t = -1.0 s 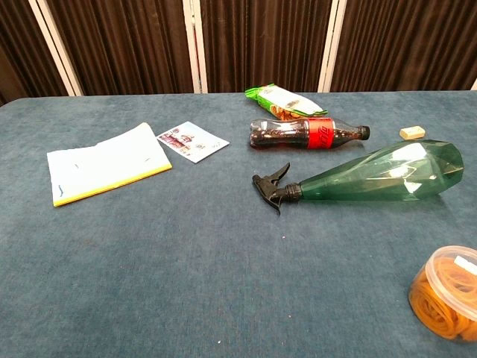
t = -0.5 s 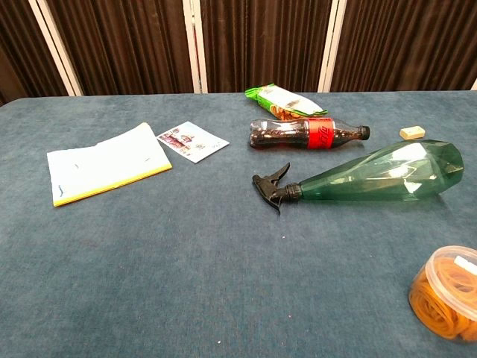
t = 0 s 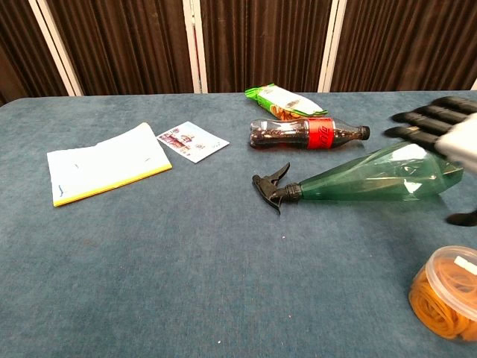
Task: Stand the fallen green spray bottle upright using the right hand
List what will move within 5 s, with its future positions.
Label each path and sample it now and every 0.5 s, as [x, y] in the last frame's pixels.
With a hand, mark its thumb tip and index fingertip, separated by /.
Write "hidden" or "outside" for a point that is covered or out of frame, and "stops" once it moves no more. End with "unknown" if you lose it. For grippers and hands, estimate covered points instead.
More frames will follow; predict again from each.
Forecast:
green spray bottle: [376, 176] [376, 176] [381, 170] [385, 169] [385, 166] [376, 154] [369, 112] [396, 67] [394, 113] [372, 129] [367, 125]
five-fingered robot hand: [447, 219]/[384, 133] [381, 225]/[316, 162] [391, 209]/[325, 162] [392, 197]/[331, 157] [391, 192]/[343, 159] [380, 183]/[336, 145] [367, 146]/[335, 78] [377, 88]/[384, 19] [376, 121]/[379, 79] [348, 151]/[343, 124] [343, 145]/[336, 122]

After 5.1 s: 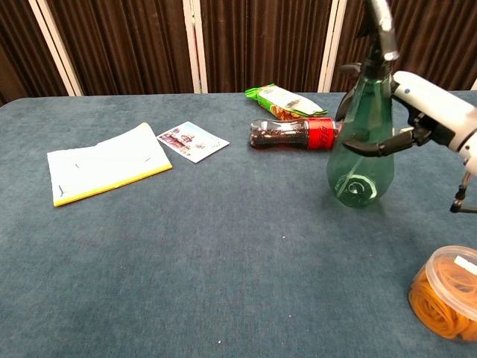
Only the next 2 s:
green spray bottle: [367, 123] [382, 113] [388, 110] [389, 108] [392, 106]
five-fingered robot hand: [344, 142]/[337, 119] [370, 126]/[361, 64] [389, 127]/[378, 49] [415, 136]/[395, 52] [445, 140]/[417, 51]

